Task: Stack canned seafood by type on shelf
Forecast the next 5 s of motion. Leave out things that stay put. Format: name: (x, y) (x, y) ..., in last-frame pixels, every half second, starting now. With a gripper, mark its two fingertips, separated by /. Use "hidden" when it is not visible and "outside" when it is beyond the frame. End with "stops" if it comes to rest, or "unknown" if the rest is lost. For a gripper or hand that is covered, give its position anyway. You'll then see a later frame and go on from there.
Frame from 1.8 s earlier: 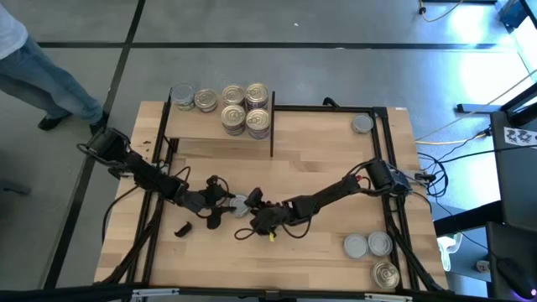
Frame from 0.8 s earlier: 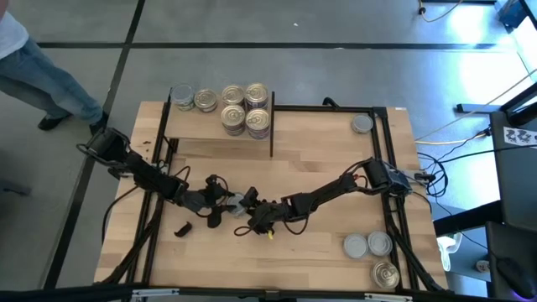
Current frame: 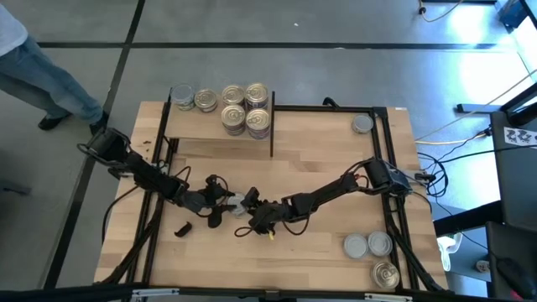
short silver seafood can: (237, 205) (237, 201) (237, 197) stops
robot's left gripper: (234, 195)/(236, 205) (234, 189)/(236, 199) (233, 189)/(236, 198) (233, 189)/(236, 198) (233, 188)/(236, 197) (233, 188)/(237, 196) (234, 189)/(237, 198) (236, 185)/(238, 199) (231, 192)/(231, 208) (234, 193)/(233, 208) (235, 196)/(235, 203)
robot's right gripper: (247, 210)/(241, 202) (248, 209)/(242, 201) (248, 208)/(243, 198) (246, 204)/(241, 194) (244, 199)/(239, 190) (243, 195)/(240, 187) (245, 201)/(243, 194) stops

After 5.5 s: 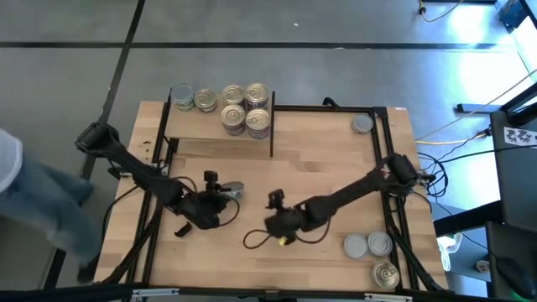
short silver seafood can: (232, 190) (211, 169) (203, 145) (192, 126) hidden hidden hidden (182, 127) stops
robot's left gripper: (231, 190)/(231, 197) (209, 169)/(212, 177) (202, 146)/(204, 154) (191, 126)/(194, 133) (182, 127)/(186, 134) (181, 122)/(185, 128) (183, 128)/(191, 141) (213, 147)/(217, 162) (230, 188)/(231, 204) (232, 201)/(234, 216) (232, 201)/(234, 216)
robot's right gripper: (269, 220)/(264, 205) (282, 220)/(280, 208) (279, 221)/(278, 209) (280, 222)/(278, 210) (279, 222)/(277, 210) (278, 222)/(276, 210) (278, 222)/(276, 210) (277, 222)/(276, 210) (299, 195)/(300, 187) (327, 141)/(329, 136) (350, 118)/(351, 116)

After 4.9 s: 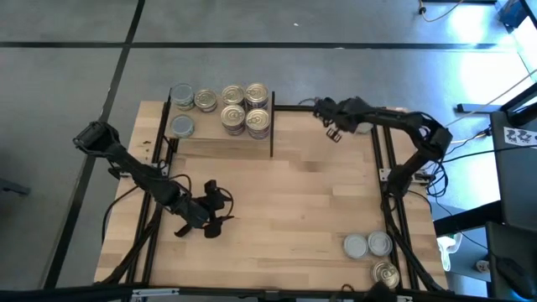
short silver seafood can: (362, 124) (362, 124) hidden hidden hidden hidden (274, 195) (263, 205) (256, 210) (253, 207) (250, 205)
robot's left gripper: (232, 201)/(234, 216) (232, 201)/(234, 216) (232, 201)/(234, 216) (232, 201)/(234, 216) (232, 201)/(234, 216) (232, 201)/(234, 216) (238, 199)/(240, 215) (248, 201)/(250, 215) (251, 210)/(251, 215) (247, 207)/(247, 210) (245, 206)/(245, 207)
robot's right gripper: (347, 120)/(349, 117) (357, 120)/(357, 119) (353, 126)/(353, 126) (337, 137)/(337, 137) (314, 164)/(315, 164) (291, 195)/(291, 194) (269, 208)/(269, 207) (256, 221)/(256, 220) (266, 223)/(266, 222) (266, 223)/(266, 223) (264, 225)/(262, 217)

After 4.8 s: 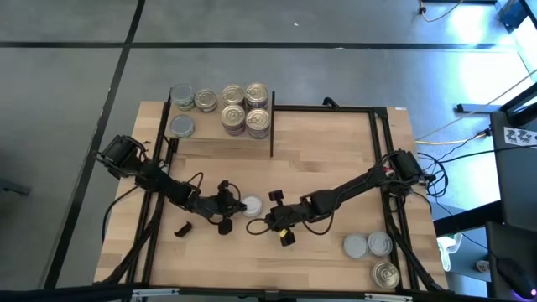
short silver seafood can: (251, 206) (250, 204) (248, 202) (248, 201) (248, 201) (246, 199) (244, 197) (243, 197) (243, 197) (242, 195) (242, 191)
robot's left gripper: (245, 206)/(245, 208) (246, 204)/(246, 204) (242, 200)/(242, 201) (242, 200)/(242, 201) (243, 200)/(243, 201) (243, 199)/(243, 200) (243, 199)/(243, 199) (242, 196)/(244, 202) (241, 194)/(243, 204) (244, 193)/(245, 208) (239, 190)/(238, 207)
robot's right gripper: (265, 223)/(264, 221) (261, 225)/(255, 209) (259, 215)/(253, 200) (259, 206)/(252, 195) (261, 203)/(252, 193) (255, 201)/(249, 194) (254, 201)/(249, 195) (253, 201)/(249, 196) (251, 200)/(248, 194) stops

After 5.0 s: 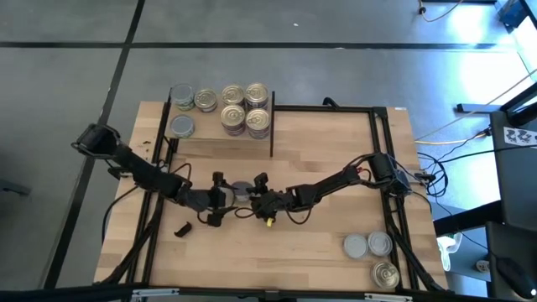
short silver seafood can: (242, 191) (241, 191) (231, 182) (214, 166) (199, 145) (192, 128) hidden hidden hidden hidden hidden
robot's left gripper: (239, 190)/(238, 207) (239, 187)/(237, 201) (239, 189)/(239, 196) (222, 177)/(223, 184) (200, 145)/(204, 152) (181, 117)/(185, 124) (178, 119)/(181, 126) (180, 116)/(184, 127) (180, 119)/(185, 134) (173, 116)/(178, 130) (185, 120)/(191, 134)
robot's right gripper: (250, 198)/(248, 191) (249, 198)/(247, 191) (251, 199)/(249, 191) (273, 207)/(271, 192) stops

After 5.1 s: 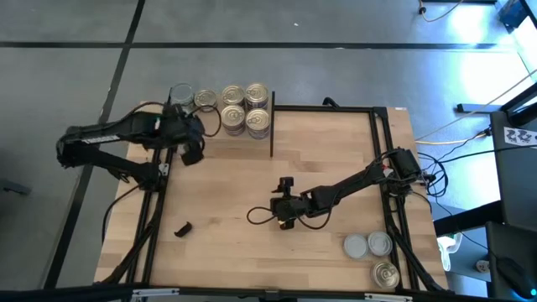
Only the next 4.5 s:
short silver seafood can: (356, 246) (356, 246) hidden hidden hidden hidden (267, 208) (266, 207) (267, 205) (268, 202)
robot's left gripper: (194, 124)/(200, 138) (229, 165)/(231, 181) (240, 187)/(242, 202) (239, 189)/(241, 204) (240, 189)/(242, 204) (240, 189)/(242, 204) (241, 191)/(244, 205) (256, 201)/(257, 215) (263, 196)/(264, 209) (264, 195)/(265, 209)
robot's right gripper: (272, 208)/(272, 192) (301, 224)/(298, 207) (354, 244)/(353, 226) (355, 254)/(354, 240) (328, 235)/(328, 224) (291, 219)/(292, 209) (264, 215)/(265, 204) (276, 217)/(275, 206) (281, 221)/(279, 210) (275, 225)/(273, 208)

